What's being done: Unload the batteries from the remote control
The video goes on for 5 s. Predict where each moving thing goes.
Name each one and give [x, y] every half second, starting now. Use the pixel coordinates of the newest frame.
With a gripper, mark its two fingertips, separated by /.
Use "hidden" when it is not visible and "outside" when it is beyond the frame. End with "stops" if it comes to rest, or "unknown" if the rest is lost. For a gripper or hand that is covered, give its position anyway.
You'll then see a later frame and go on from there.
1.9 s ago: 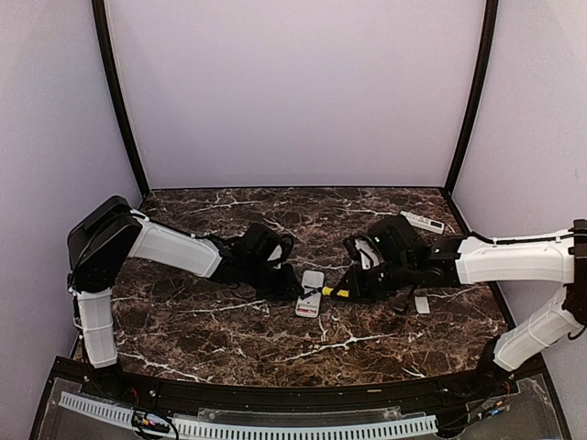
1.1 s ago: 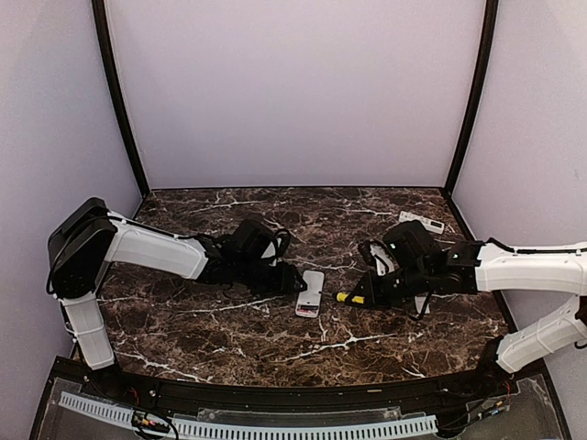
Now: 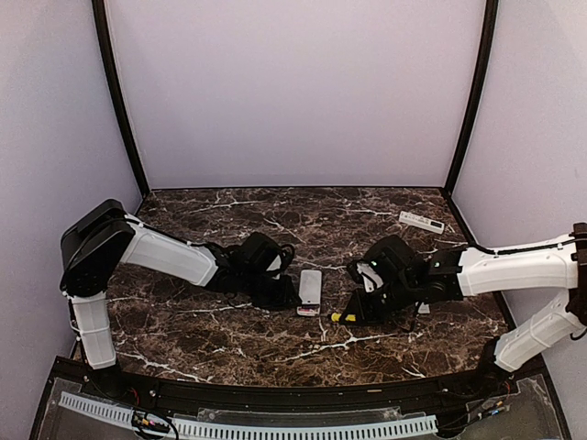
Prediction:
short white remote control: [309, 292] [311, 292] [313, 292] [311, 291] [292, 291] [276, 291] stops
yellow-handled screwdriver: [338, 316] [337, 313] [334, 309] [329, 307] [319, 303] [312, 301] [312, 300] [333, 286] [335, 288] stops
dark blue battery: [308, 306] [309, 305] [309, 304] [308, 302] [298, 300] [293, 300] [312, 312] [326, 314] stops
red battery: [307, 311] [308, 310] [308, 309] [308, 307] [300, 303] [293, 300] stops
robot's left gripper: [295, 304]/[300, 303] [297, 304]/[301, 304] [300, 303]/[301, 303] [300, 302]/[302, 302] [284, 303]/[294, 302] [257, 309]/[274, 305] [246, 288]/[270, 285] [278, 270]/[299, 276] [276, 278]/[297, 285] stops
robot's right gripper: [341, 321]/[346, 321] [342, 318]/[346, 318] [335, 313]/[340, 313] [330, 309]/[335, 309] [324, 306]/[328, 306] [312, 306]/[316, 306] [312, 305]/[316, 306] [335, 291]/[339, 292] [340, 293]/[344, 294] stops

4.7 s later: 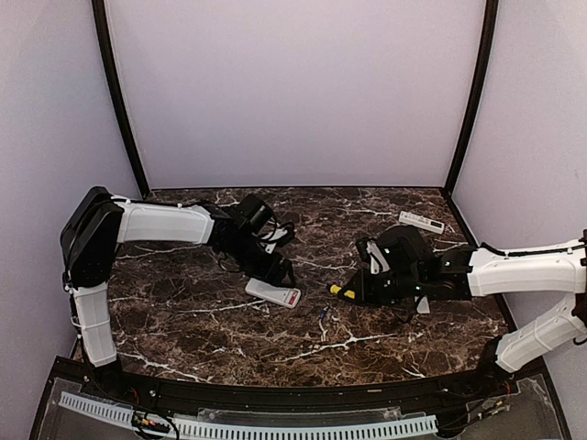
short white remote control: [273, 292] [274, 292] [274, 291] [273, 291] [273, 296] [275, 304] [277, 305] [285, 323] [292, 337] stops
yellow-handled screwdriver: [338, 290] [337, 290] [335, 290] [334, 290] [335, 290] [335, 291] [336, 291] [347, 298] [352, 324] [350, 334] [348, 336]
red battery: [293, 298] [293, 298] [293, 297] [293, 298] [295, 294] [293, 292] [294, 292] [305, 314] [314, 332] [317, 336] [317, 337]
robot's left gripper: [273, 278]/[293, 285] [276, 279]/[295, 287] [277, 279]/[295, 288] [279, 277]/[298, 287] [277, 284]/[295, 291] [270, 297]/[290, 307] [268, 302]/[284, 316] [274, 317]/[284, 333] [285, 335]/[290, 354] stops
robot's right gripper: [339, 295]/[344, 296] [339, 295]/[344, 296] [336, 293]/[340, 294] [333, 295]/[338, 296] [335, 295]/[339, 296] [335, 295]/[339, 296] [336, 295]/[340, 295] [349, 299]/[353, 299] [354, 331]/[359, 330] [354, 342]/[358, 341] [350, 344]/[354, 343]

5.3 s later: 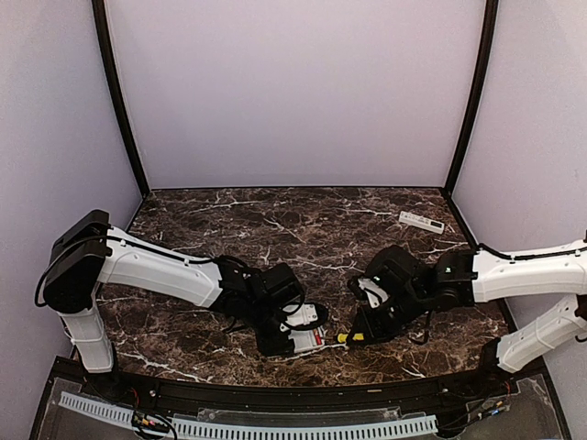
short white remote control: [294, 340] [294, 340] [294, 340] [294, 340] [294, 341] [295, 341] [293, 331] [292, 323] stops
yellow-handled screwdriver: [346, 337] [344, 337] [343, 336] [343, 334] [342, 334] [342, 332] [345, 328] [338, 322] [338, 320] [341, 318] [350, 317]
red battery: [317, 337] [317, 337] [316, 337] [314, 338] [312, 339] [315, 340] [317, 330] [315, 320] [316, 320] [318, 319] [323, 317]
robot's left gripper: [286, 335]/[291, 355] [286, 335]/[291, 355] [286, 335]/[290, 355] [286, 335]/[291, 355] [286, 333]/[290, 354] [286, 333]/[290, 354] [284, 320]/[290, 341] [279, 311]/[285, 333] [278, 310]/[284, 331] stops
robot's right gripper: [349, 342]/[353, 341] [345, 341]/[350, 340] [346, 340]/[351, 340] [341, 337]/[345, 338] [346, 339]/[350, 340] [342, 334]/[345, 335] [350, 333]/[353, 334] [341, 325]/[345, 326] [337, 321]/[341, 321] [342, 321]/[347, 321] [352, 322]/[357, 321]

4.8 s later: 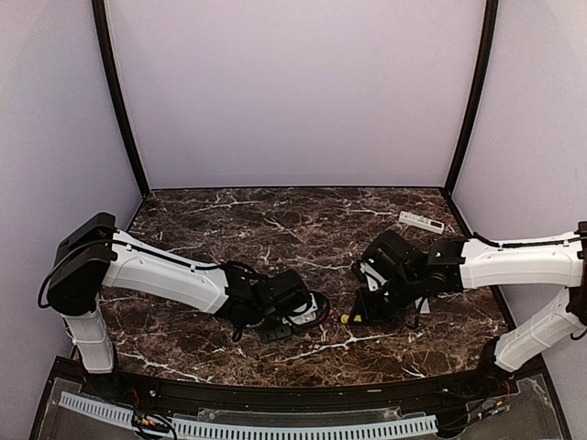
short white remote control: [292, 320] [291, 317] [275, 299] [278, 292] [279, 295] stops
yellow-handled screwdriver: [349, 319] [354, 312] [371, 297] [379, 282] [369, 283] [360, 291] [341, 308] [336, 311] stops
robot's left gripper: [277, 307]/[284, 329] [275, 305]/[283, 327] [259, 281]/[275, 295] [269, 288]/[288, 293] [266, 297]/[286, 301] [260, 295]/[289, 301] [220, 237]/[247, 235] [161, 195]/[188, 192] [145, 198]/[174, 194] [154, 197]/[180, 195] [156, 199]/[182, 197]
robot's right gripper: [350, 322]/[355, 322] [356, 316]/[361, 316] [379, 293]/[383, 294] [376, 282]/[380, 284] [369, 289]/[373, 290] [361, 292]/[367, 294] [362, 299]/[379, 303] [394, 227]/[423, 235] [425, 203]/[449, 212] [434, 207]/[455, 216] [424, 213]/[440, 221]

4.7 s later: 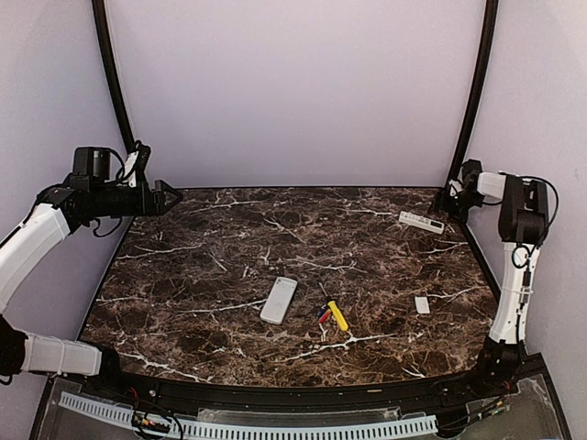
long slim white remote control: [422, 222] [419, 224] [416, 227] [415, 227] [415, 227] [415, 227] [404, 210] [353, 216] [303, 270] [288, 298] [288, 303]
robot's left gripper: [156, 199]/[182, 197] [156, 199]/[182, 197] [156, 200]/[181, 198] [154, 199]/[180, 196] [154, 199]/[180, 196] [154, 199]/[180, 196] [158, 200]/[181, 198] [211, 217]/[222, 240] [247, 241]/[255, 278] [263, 272]/[265, 303] [269, 290]/[269, 307]
robot's right gripper: [429, 211]/[448, 220] [420, 216]/[435, 224] [406, 215]/[421, 222] [410, 221]/[428, 223] [408, 233]/[425, 234] [412, 237]/[424, 236] [408, 234]/[417, 235] [363, 202]/[368, 204] [317, 293]/[319, 295] [308, 310]/[310, 313] [309, 312]/[310, 315]

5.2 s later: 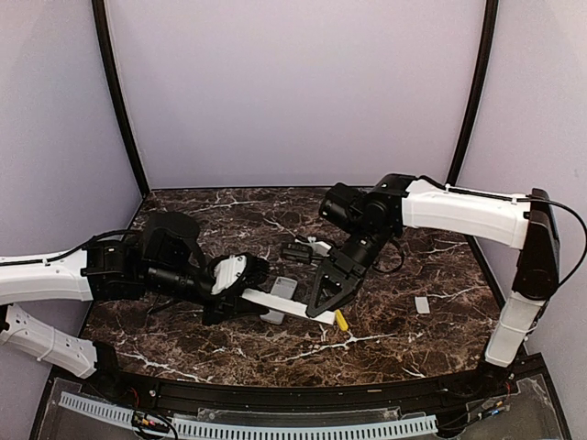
long slim white remote control: [288, 306] [291, 315] [294, 317] [295, 291] [298, 291] [299, 292] [301, 292] [302, 292] [303, 292] [307, 293] [312, 293]
white battery cover: hidden [261, 314] [267, 316] [266, 291] [269, 292] [271, 292] [272, 292] [272, 292] [271, 292] [270, 292] [264, 291]
robot's left gripper: [268, 298]/[268, 312] [266, 313]/[265, 325] [268, 324]/[269, 331] [274, 304]/[274, 305] [277, 306]/[277, 307] [277, 300]/[280, 304] [256, 283]/[260, 286] [258, 294]/[261, 294] [260, 295]/[261, 295] [262, 294]/[262, 294] [253, 292]/[253, 292]
robot's right gripper: [310, 314]/[311, 317] [310, 311]/[310, 318] [323, 290]/[320, 294] [326, 302]/[326, 302] [319, 294]/[318, 294] [320, 296]/[320, 297] [320, 296]/[321, 297] [321, 295]/[321, 296] [322, 296]/[322, 297] [323, 298]/[323, 299] [329, 295]/[329, 296]

